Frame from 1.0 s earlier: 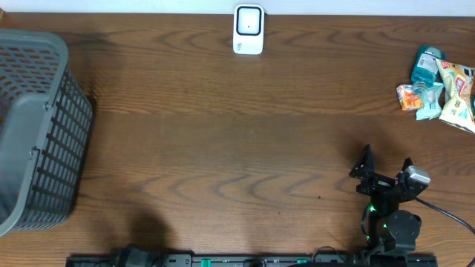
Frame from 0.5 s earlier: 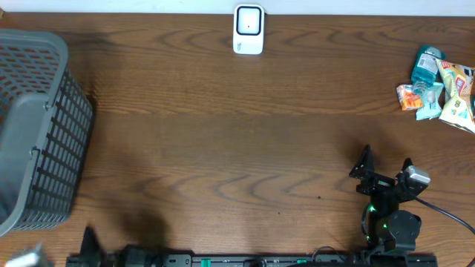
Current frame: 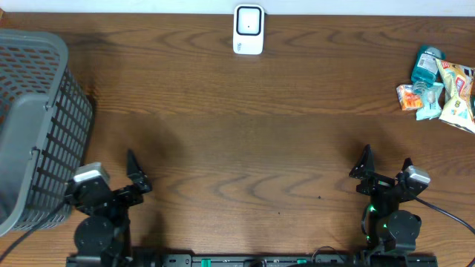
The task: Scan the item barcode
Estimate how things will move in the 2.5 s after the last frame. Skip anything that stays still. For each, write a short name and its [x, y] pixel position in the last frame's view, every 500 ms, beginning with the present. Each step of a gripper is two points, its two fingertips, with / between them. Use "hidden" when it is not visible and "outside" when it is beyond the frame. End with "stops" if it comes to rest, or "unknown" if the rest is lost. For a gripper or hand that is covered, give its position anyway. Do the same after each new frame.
robot's left gripper: [88, 163]/[132, 151] [106, 158]/[146, 149] [109, 156]/[148, 149] stops

